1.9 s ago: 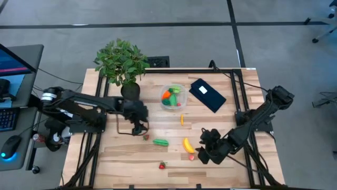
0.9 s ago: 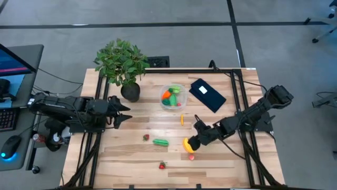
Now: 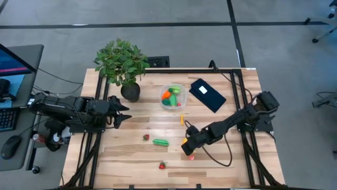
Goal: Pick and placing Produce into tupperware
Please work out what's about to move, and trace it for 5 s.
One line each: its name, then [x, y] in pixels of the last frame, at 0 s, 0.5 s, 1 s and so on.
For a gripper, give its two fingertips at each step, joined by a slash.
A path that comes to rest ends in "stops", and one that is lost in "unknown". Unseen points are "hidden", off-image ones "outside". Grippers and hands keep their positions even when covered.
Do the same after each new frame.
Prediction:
yellow toy banana: [188, 146] [188, 146] [188, 146] [188, 145] [187, 144] [186, 143] [185, 142] [184, 142] [180, 138] [176, 117] [175, 98]
robot's right gripper: [185, 148]/[191, 144] [184, 150]/[189, 145] [185, 147]/[190, 143] [186, 146]/[190, 143] [186, 147]/[189, 143] [185, 147]/[188, 144] [182, 146]/[185, 143] [182, 146]/[185, 143] [178, 144]/[181, 141] [174, 123]/[177, 120] [173, 102]/[175, 99]

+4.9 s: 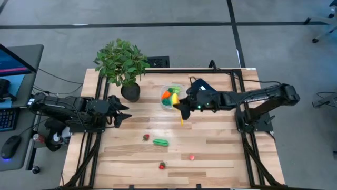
yellow toy banana: [175, 101] [174, 88] [176, 80] [179, 80] [177, 86] [176, 93] [176, 94] [179, 96] stops
robot's left gripper: [129, 108]/[132, 115] [130, 108]/[132, 115] [130, 107]/[132, 114] [130, 107]/[132, 113] [129, 106]/[132, 112] [130, 105]/[132, 112] [129, 104]/[132, 110] [129, 104]/[132, 110] [130, 104]/[133, 111] [136, 116]/[138, 124] [145, 127]/[146, 134]
robot's right gripper: [173, 105]/[176, 102] [172, 93]/[174, 90] [173, 83]/[175, 80] [176, 82]/[179, 80] [176, 88]/[179, 85] [172, 96]/[175, 94] [174, 96]/[177, 94] [173, 97]/[178, 93] [181, 101]/[185, 96] [192, 123]/[194, 117] [200, 133]/[202, 126]

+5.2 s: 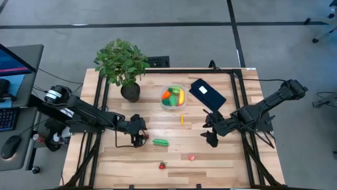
red toy strawberry: [146, 137] [146, 137] [146, 136] [149, 132] [156, 123] [163, 113] [170, 101] [177, 97] [177, 97] hidden hidden
robot's left gripper: [147, 130]/[148, 137] [147, 133]/[148, 141] [147, 133]/[149, 139] [148, 133]/[149, 138] [155, 130]/[156, 135] [165, 113]/[167, 118] [171, 100]/[174, 104] [177, 95]/[180, 99] [174, 90]/[178, 93] stops

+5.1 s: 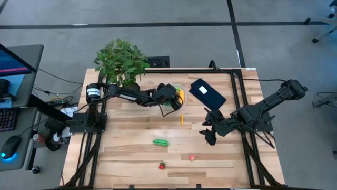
robot's left gripper: [176, 93]/[180, 96] [177, 92]/[180, 97] [179, 114]/[179, 119] [171, 114]/[171, 121] [151, 115]/[152, 122] [134, 112]/[135, 117] [132, 110]/[134, 116] [132, 110]/[134, 115] stops
robot's right gripper: [200, 132]/[202, 125] [200, 132]/[202, 125] [199, 129]/[202, 122] [198, 125]/[202, 118] [194, 123]/[199, 118] [183, 124]/[189, 121] [178, 122]/[185, 119] [180, 121]/[185, 119] [183, 121]/[184, 120] [184, 124]/[184, 124] [183, 121]/[183, 120]

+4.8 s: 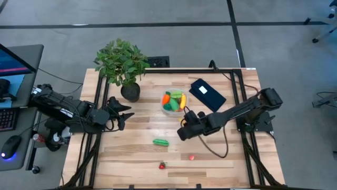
thin yellow toy vegetable: [182, 122] [181, 104] [181, 99] [182, 94] [179, 95] [176, 98] stops
robot's left gripper: [132, 108]/[134, 113] [132, 107]/[134, 112] [131, 105]/[134, 110] [131, 103]/[134, 107] [130, 101]/[133, 105] [130, 101]/[133, 105] [136, 110]/[138, 115] [149, 125]/[150, 131] [159, 134]/[158, 141] [165, 138]/[164, 144] [162, 141]/[160, 147]
robot's right gripper: [184, 124]/[184, 124] [183, 107]/[183, 107] [182, 91]/[183, 91] [182, 94]/[182, 93] [177, 98]/[177, 98] [175, 101]/[176, 100] [178, 108]/[180, 105] [192, 126]/[193, 123] [205, 136]/[206, 132] [209, 139]/[209, 135] [209, 138]/[210, 134]

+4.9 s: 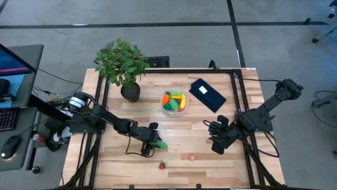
green toy pea pod: [160, 144] [160, 144] [160, 143] [160, 143] [160, 143] [160, 143] [161, 141] [163, 136] [168, 122] [171, 104] [171, 97]
robot's left gripper: [162, 141]/[160, 147] [160, 141]/[158, 147] [160, 140]/[158, 146] [160, 141]/[159, 146] [160, 141]/[158, 146] [160, 141]/[158, 146] [160, 140]/[159, 145] [164, 135]/[163, 139] [168, 124]/[169, 128] [171, 103]/[174, 106] [167, 96]/[170, 99]
robot's right gripper: [209, 138]/[210, 135] [208, 137]/[209, 133] [207, 135]/[208, 131] [207, 135]/[208, 131] [207, 135]/[208, 131] [207, 135]/[208, 131] [207, 135]/[208, 131] [207, 135]/[208, 131] [208, 136]/[209, 132] [208, 133]/[209, 129] [207, 130]/[208, 126]

